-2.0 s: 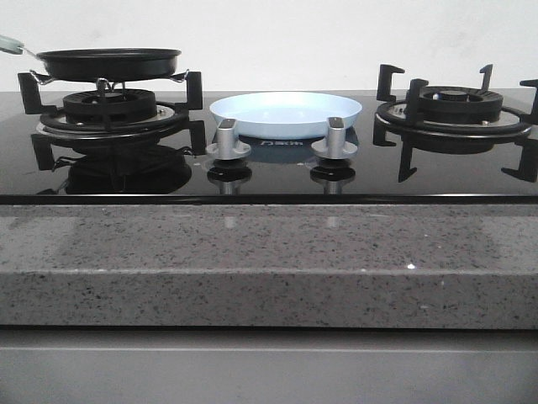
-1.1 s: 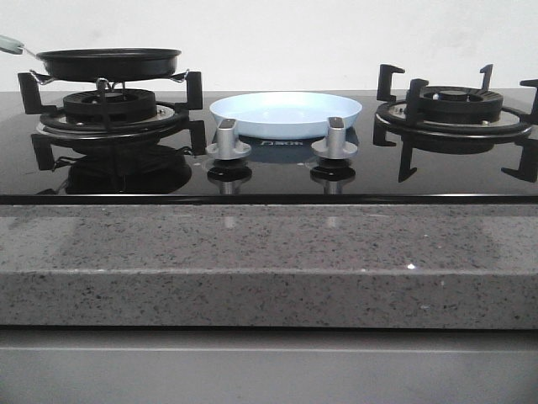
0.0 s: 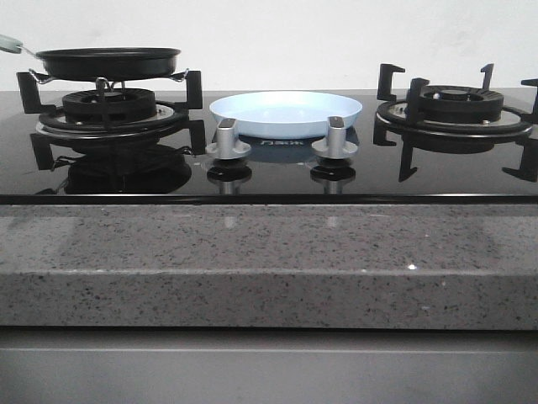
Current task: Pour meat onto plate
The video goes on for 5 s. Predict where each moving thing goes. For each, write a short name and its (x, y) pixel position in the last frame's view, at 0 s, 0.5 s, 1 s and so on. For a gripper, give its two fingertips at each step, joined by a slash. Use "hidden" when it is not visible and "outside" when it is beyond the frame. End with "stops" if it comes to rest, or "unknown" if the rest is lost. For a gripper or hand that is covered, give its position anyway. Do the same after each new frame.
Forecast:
light blue plate: (286, 114) (286, 114) (286, 114) (286, 114) (286, 114) (286, 114) (286, 114) (286, 114) (289, 118) (288, 113) (293, 82)
robot's right gripper: outside outside outside outside (474, 1)/outside (372, 49)/(410, 49) (348, 75)/(380, 78) (347, 103)/(371, 104) (353, 107)/(363, 108) (358, 105)/(360, 106) (369, 9)/(372, 10)

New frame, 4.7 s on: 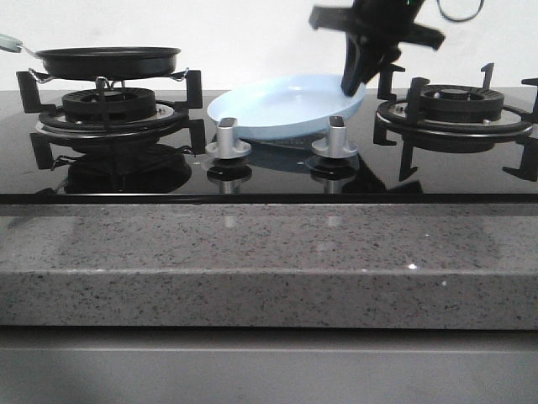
light blue plate: (287, 107) (298, 63) (315, 42) (346, 104) stops
robot's left gripper: outside outside outside outside outside outside outside outside outside stops
robot's right gripper: (357, 81)/(360, 81) outside (426, 27)/(429, 28) (451, 69)/(454, 70) stops

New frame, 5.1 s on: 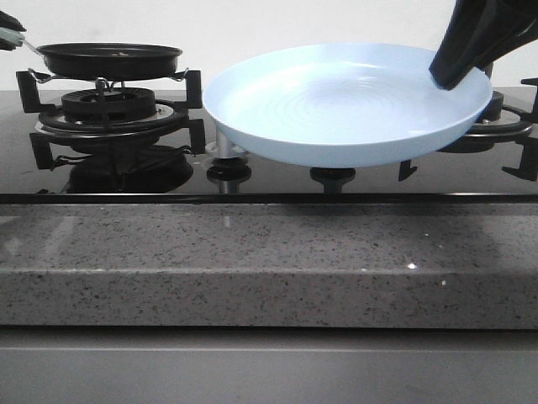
black frying pan: (106, 61) hidden hidden hidden (293, 2) (289, 4) (285, 5) (270, 9) (211, 19) (152, 30) (105, 43)
brown meat pieces: hidden hidden hidden hidden (303, 12) (303, 50) (304, 88) (304, 119) stops
robot's left gripper: outside/(1, 0) outside outside outside outside outside outside outside outside outside outside

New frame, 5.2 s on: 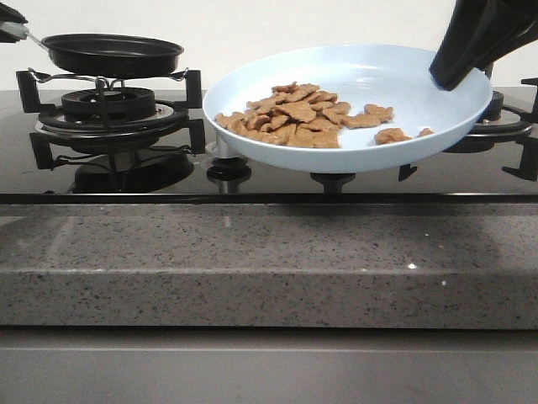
light blue plate: (347, 109) (347, 109) (347, 109) (347, 109) (347, 109) (347, 109) (347, 108) (332, 77) (318, 46) (308, 57) (298, 90)
brown meat pieces: (304, 119) (304, 119) (304, 119) (304, 119) (304, 120) (304, 120) (304, 119) (294, 85) (284, 52) (279, 62) (273, 93)
robot's left gripper: outside outside (3, 16)/outside outside outside outside outside stops
robot's right gripper: (451, 69)/(454, 70) (451, 69)/(454, 70) (451, 69)/(454, 70) (451, 69)/(454, 70) (451, 69)/(454, 70) (451, 69)/(454, 70) (451, 69)/(454, 70) (451, 69)/(454, 70) (422, 16)/(425, 17) (394, 24)/(396, 25) (369, 85)/(371, 86)

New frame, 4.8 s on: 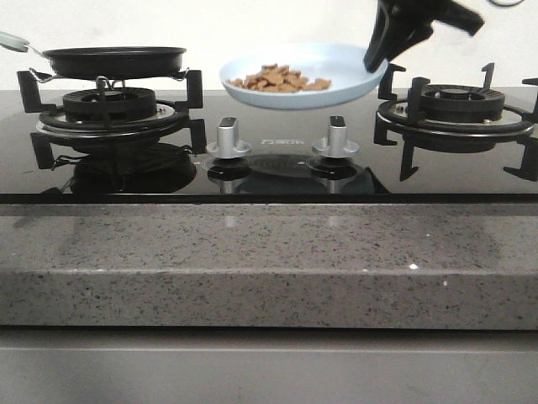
light blue plate: (303, 77) (290, 107) (286, 117) stops
brown meat pieces: (277, 81) (267, 108) (263, 117) stops
robot's right gripper: (379, 62)/(381, 63) (359, 84)/(371, 88) (353, 65)/(380, 75) (419, 1)/(456, 8) outside outside outside outside stops

